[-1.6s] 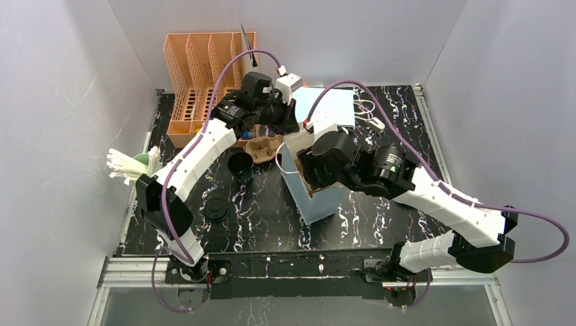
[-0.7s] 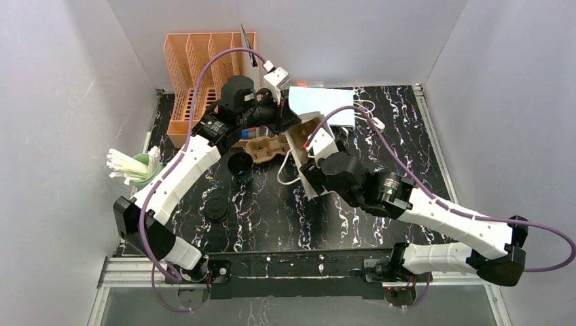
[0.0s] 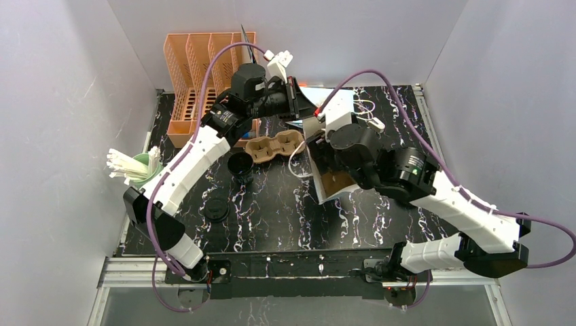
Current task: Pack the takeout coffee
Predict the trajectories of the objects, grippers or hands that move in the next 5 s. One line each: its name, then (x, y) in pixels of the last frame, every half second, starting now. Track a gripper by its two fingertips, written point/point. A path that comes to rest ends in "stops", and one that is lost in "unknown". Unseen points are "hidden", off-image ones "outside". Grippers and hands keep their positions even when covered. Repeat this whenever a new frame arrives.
light blue paper bag: (329, 163) (329, 167) (328, 172) (333, 174) (337, 177) (329, 185) (329, 193) (336, 191) (340, 183) stops
brown cardboard cup carrier: (331, 170) (330, 172) (329, 174) (333, 177) (338, 180) (332, 185) (331, 191) (334, 194) (336, 192) stops
left gripper: (314, 114)/(317, 111) (314, 124)/(317, 121) (314, 134)/(318, 130) (318, 136)/(321, 133) (322, 138)/(325, 136) (318, 147)/(321, 144) (312, 150)/(315, 148) (312, 147)/(316, 145) stops
right gripper: (314, 154)/(323, 172) (315, 163)/(325, 181) (316, 173)/(327, 191) (321, 172)/(332, 191) (327, 171)/(338, 191) (324, 179)/(336, 198) (318, 185)/(330, 202) (317, 180)/(329, 197) (317, 174)/(328, 191) stops

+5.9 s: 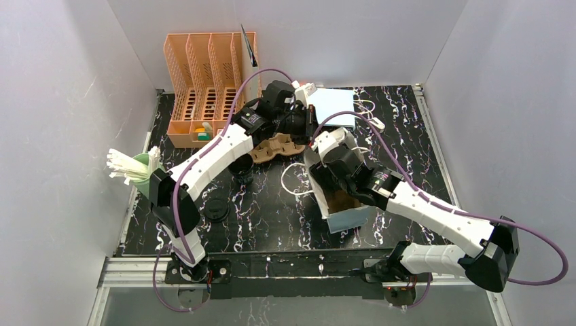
light blue paper bag: (339, 184) (337, 182) (334, 179) (334, 178) (336, 180) (335, 183) (334, 181) (331, 178) (338, 188) (345, 198) (342, 192)
left gripper: (311, 142)/(315, 140) (308, 142)/(313, 139) (306, 141)/(311, 138) (305, 137)/(310, 134) (306, 133)/(311, 131) (307, 135)/(312, 133) (308, 135)/(312, 132) (308, 135)/(313, 132) (314, 143)/(318, 140) (320, 150)/(325, 148) (322, 148)/(326, 145)
right gripper: (318, 174)/(329, 190) (317, 175)/(328, 191) (315, 175)/(327, 191) (316, 171)/(328, 188) (318, 169)/(330, 186) (322, 173)/(334, 190) (322, 172)/(335, 189) (320, 168)/(331, 185) (323, 173)/(336, 178) (330, 183)/(345, 177) (332, 188)/(349, 183)

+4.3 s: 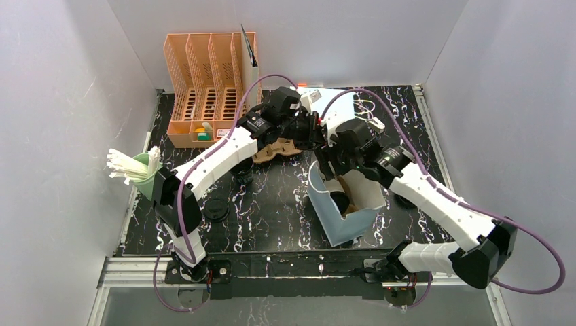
light blue paper bag: (345, 198) (344, 195) (342, 189) (340, 188) (335, 187) (335, 183) (336, 177) (331, 168) (315, 156) (277, 160) (285, 161)
brown cardboard cup carrier: (341, 195) (342, 195) (340, 192) (338, 190) (336, 188) (335, 184) (334, 179) (330, 171) (311, 163) (272, 167) (282, 171)
white coffee cup with black lid: (338, 202) (340, 201) (338, 196) (337, 192) (334, 186) (333, 176) (330, 157) (331, 127) (361, 114) (370, 165) (347, 188)
left gripper: (319, 150)/(323, 147) (322, 150)/(326, 147) (323, 146)/(327, 143) (320, 144)/(324, 142) (316, 144)/(319, 141) (314, 142)/(317, 140) (309, 138)/(313, 135) (299, 135)/(303, 132) (280, 136)/(284, 133) (257, 137)/(261, 134) (267, 139)/(272, 136)
right gripper: (327, 178)/(341, 174) (332, 187)/(349, 181) (332, 189)/(349, 186) (329, 188)/(346, 187) (326, 184)/(343, 185) (325, 175)/(343, 178) (324, 160)/(340, 168) (331, 132)/(339, 152) (354, 119)/(362, 139) (358, 161)/(382, 164) (338, 179)/(360, 187)

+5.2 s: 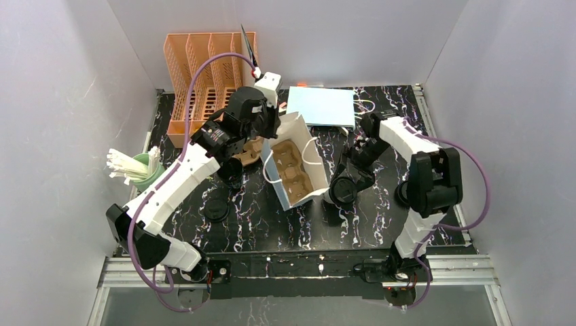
light blue paper bag: (294, 162) (302, 158) (300, 155) (294, 153) (282, 154) (277, 155) (276, 155) (275, 155) (280, 156) (298, 171) (317, 187)
brown cardboard cup carrier: (292, 171) (297, 166) (295, 163) (290, 161) (278, 161) (275, 163) (275, 163) (274, 163) (277, 163) (295, 180) (314, 198)
white coffee cup with black lid: (343, 191) (342, 195) (340, 192) (342, 190) (342, 191) (342, 191) (342, 191) (342, 191) (345, 182) (352, 161) (360, 138)
left gripper: (272, 139)/(276, 136) (274, 136)/(279, 132) (271, 133)/(275, 130) (263, 132)/(268, 128) (255, 131)/(259, 127) (249, 130)/(254, 125) (248, 129)/(253, 124) (248, 129)/(252, 124) (252, 130)/(256, 126) (274, 140)/(279, 136) (298, 151)/(302, 147)
right gripper: (334, 181)/(357, 190) (337, 182)/(358, 193) (337, 178)/(357, 190) (352, 149)/(375, 172) (332, 177)/(357, 181) (329, 178)/(356, 182) (329, 181)/(356, 184) (330, 184)/(357, 186) (333, 176)/(360, 178) (345, 152)/(361, 164) (357, 128)/(362, 150)

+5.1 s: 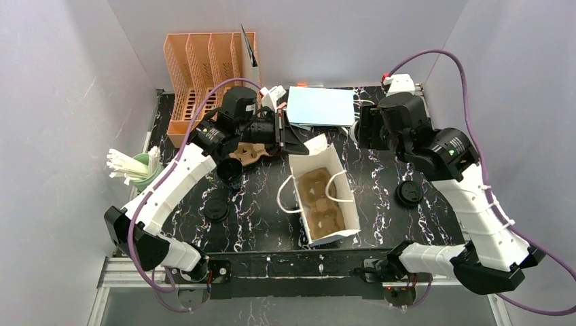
light blue paper bag: (322, 192) (318, 201) (319, 203) (317, 201) (316, 197) (317, 194) (321, 189) (323, 191) (323, 192) (322, 191) (324, 184)
brown cardboard cup carrier: (320, 204) (316, 208) (316, 208) (314, 205) (314, 201) (316, 199) (319, 197) (321, 197) (321, 197) (321, 196) (323, 192)
white coffee cup with black lid: (362, 131) (347, 124) (315, 139) (312, 163) hidden hidden hidden hidden hidden hidden hidden
left gripper: (305, 154)/(309, 150) (301, 160)/(305, 157) (293, 158)/(297, 155) (293, 156)/(297, 153) (291, 157)/(295, 153) (286, 155)/(291, 151) (289, 154)/(293, 150) (290, 155)/(294, 151) (292, 154)/(296, 151) (292, 153)/(296, 150) (295, 147)/(299, 144)
right gripper: (361, 121)/(363, 146) (352, 112)/(354, 138) (327, 122)/(331, 151) (317, 146)/(326, 172) (306, 165)/(317, 188) (296, 182)/(311, 199) (298, 184)/(313, 200) (299, 185)/(313, 201) (300, 185)/(315, 201) (301, 184)/(316, 200) (303, 178)/(317, 195)

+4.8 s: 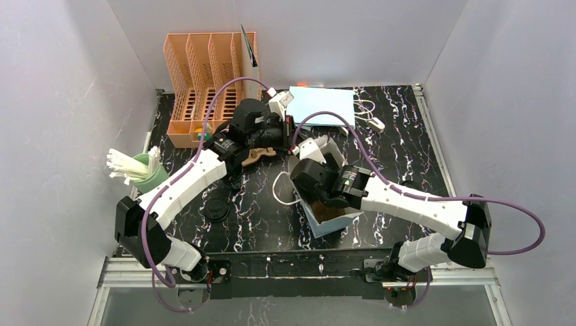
light blue paper bag: (324, 188) (324, 180) (326, 178) (324, 176) (323, 176) (325, 175) (327, 173) (329, 170) (331, 169) (333, 176) (334, 180)
left gripper: (293, 150)/(298, 147) (296, 144)/(301, 141) (296, 144)/(301, 140) (295, 144)/(300, 140) (294, 144)/(299, 140) (294, 143)/(298, 139) (295, 140)/(301, 135) (297, 137)/(304, 131) (298, 136)/(308, 129) (300, 139)/(311, 133) (300, 140)/(311, 136)
right gripper: (302, 181)/(317, 198) (303, 175)/(317, 192) (303, 174)/(317, 191) (305, 172)/(318, 188) (306, 170)/(320, 186) (307, 168)/(321, 183) (310, 165)/(324, 180) (313, 163)/(327, 176) (316, 162)/(332, 174) (321, 168)/(337, 180) (323, 171)/(338, 183)

